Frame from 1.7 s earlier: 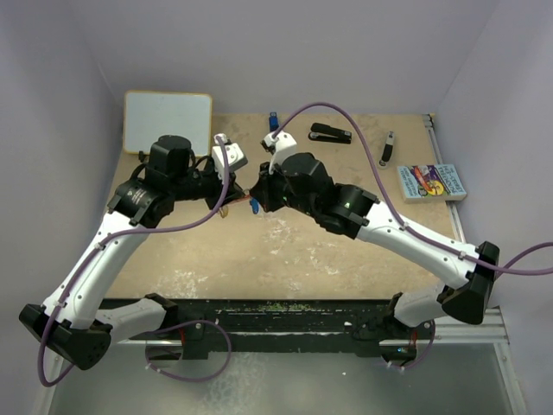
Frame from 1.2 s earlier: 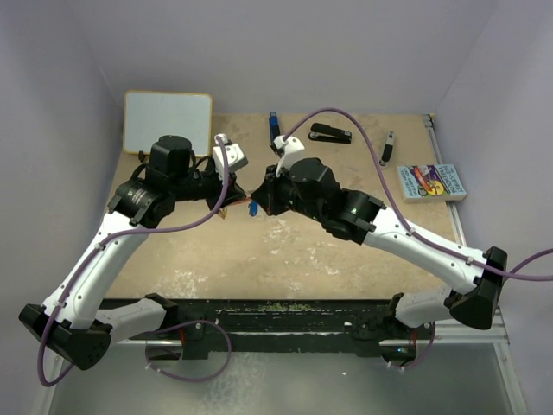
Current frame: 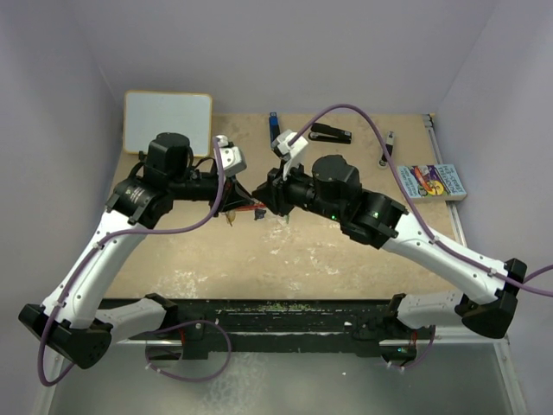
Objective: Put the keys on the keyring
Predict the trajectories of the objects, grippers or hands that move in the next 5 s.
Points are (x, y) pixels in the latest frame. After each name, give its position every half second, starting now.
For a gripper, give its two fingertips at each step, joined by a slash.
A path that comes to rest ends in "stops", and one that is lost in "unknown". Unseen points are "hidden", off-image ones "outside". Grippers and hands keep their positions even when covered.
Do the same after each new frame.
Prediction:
metal keyring with red handle: (258, 206) (259, 209) (259, 211) (259, 212) (259, 214) (260, 217) (257, 218) (257, 217) (256, 216) (259, 220) (266, 209)
key with blue tag: (259, 214) (261, 217) (260, 219) (260, 220) (261, 222) (261, 227) (258, 227) (255, 228) (257, 227) (266, 227) (270, 217)
key with green tag: (287, 219) hidden hidden hidden hidden (288, 232) hidden (283, 234) (280, 233) hidden (293, 223)
key with yellow tag: (230, 218) (230, 219) (230, 219) (230, 220) (230, 222) (230, 225) (228, 225) (232, 223) (231, 222) (244, 227) (248, 212)
robot's left gripper: (254, 199)/(254, 200) (256, 203)/(257, 204) (256, 204)/(256, 206) (255, 206)/(255, 207) (255, 208)/(256, 209) (255, 213)/(255, 214) (254, 215)/(254, 216) (253, 211)/(253, 214) (254, 205)/(254, 211) (254, 191)/(256, 204) (249, 184)/(252, 196)
robot's right gripper: (252, 191)/(256, 188) (253, 197)/(257, 192) (256, 199)/(259, 195) (256, 202)/(260, 197) (258, 208)/(262, 202) (255, 211)/(258, 207) (254, 212)/(254, 212) (253, 212)/(253, 212) (255, 212)/(255, 212) (263, 213)/(263, 213) (267, 201)/(267, 201)

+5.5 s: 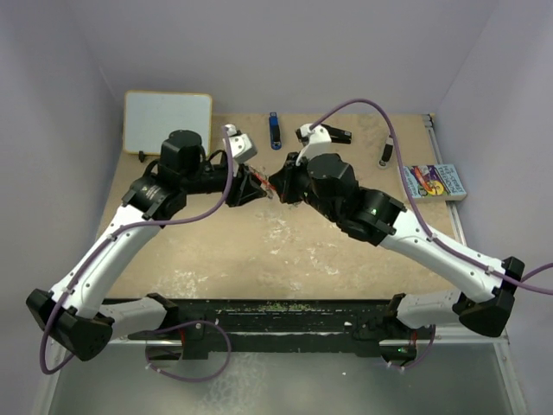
robot's left gripper: (262, 182)/(267, 192) (263, 173)/(269, 182) (264, 171)/(268, 179) (260, 170)/(266, 179) (259, 172)/(265, 182) (258, 173)/(264, 183) (258, 179)/(263, 188) (256, 174)/(262, 186) (260, 179)/(265, 190) (264, 179)/(268, 188) (267, 185)/(267, 185)

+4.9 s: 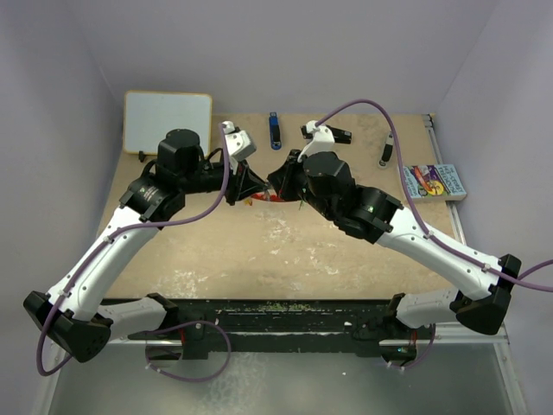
metal keyring with red handle: (272, 192) (273, 193) (274, 200) (276, 204) (276, 204) (275, 205) (275, 203) (274, 205) (272, 208) (272, 208) (277, 197)
key with blue tag: (267, 195) (265, 195) (264, 202) (267, 206) (266, 207) (261, 209) hidden hidden (264, 216) (267, 215) (273, 203)
key with green tag: (301, 205) (298, 207) (301, 213) (304, 214) (301, 214) (299, 216) (302, 218) (300, 221) (297, 225) (298, 220) hidden
key with yellow tag: (248, 201) (246, 198) (248, 205) (251, 212) hidden hidden (248, 212) (246, 214) (243, 218) (248, 219) (259, 211)
robot's left gripper: (266, 183)/(267, 186) (266, 185)/(266, 185) (259, 175)/(259, 175) (261, 175)/(265, 188) (262, 178)/(267, 208) (263, 184)/(267, 208) (263, 190)/(265, 205) (261, 195)/(262, 202) (261, 199)/(261, 208) (260, 203)/(259, 211) (254, 185)/(256, 203)
robot's right gripper: (270, 175)/(270, 175) (270, 175)/(270, 175) (271, 185)/(271, 185) (272, 187)/(272, 187) (271, 188)/(271, 188) (269, 190)/(269, 190) (269, 190)/(269, 190) (269, 194)/(269, 194) (270, 197)/(270, 197) (267, 200)/(267, 200) (279, 185)/(279, 185)

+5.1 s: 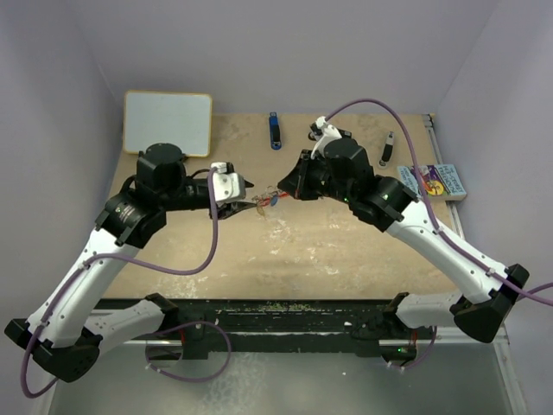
metal keyring with red handle: (278, 195) (283, 194) (285, 195) (284, 197) (283, 198) (282, 199) (281, 201) (280, 201) (283, 201) (286, 202) (286, 205)
key with green tag: hidden hidden hidden (300, 220) (298, 219) (300, 215) (299, 219) (296, 222) (304, 220) (313, 221) (310, 225)
robot's left gripper: (255, 186)/(257, 204) (269, 211)/(272, 230) (269, 195)/(278, 225) (266, 186)/(278, 216) (268, 189)/(276, 209) (270, 195)/(272, 199) stops

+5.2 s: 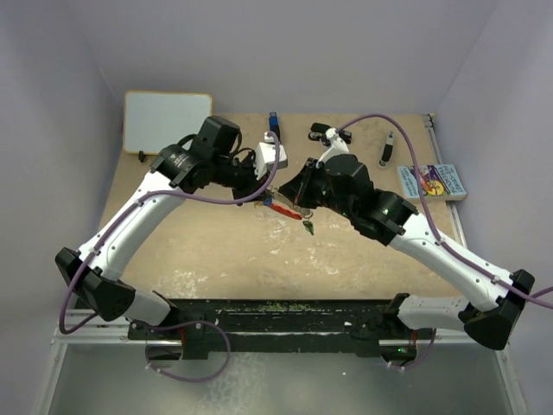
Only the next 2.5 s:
key with blue tag: (268, 201) (270, 202) (278, 202) (278, 198) (263, 200) (257, 202)
key with green tag: (308, 227) (299, 229) (281, 244) (259, 235) hidden hidden
key with yellow tag: (258, 204) (263, 205) hidden (295, 207) hidden hidden
robot's left gripper: (269, 198)/(270, 198) (274, 198)/(274, 199) (288, 190)/(289, 191) (283, 197)/(283, 197) (268, 196)/(268, 196) (248, 174)/(251, 182)
robot's right gripper: (281, 188)/(281, 188) (286, 188)/(290, 189) (308, 192)/(320, 195) (321, 194)/(334, 198) (322, 199)/(335, 202) (316, 201)/(345, 207)

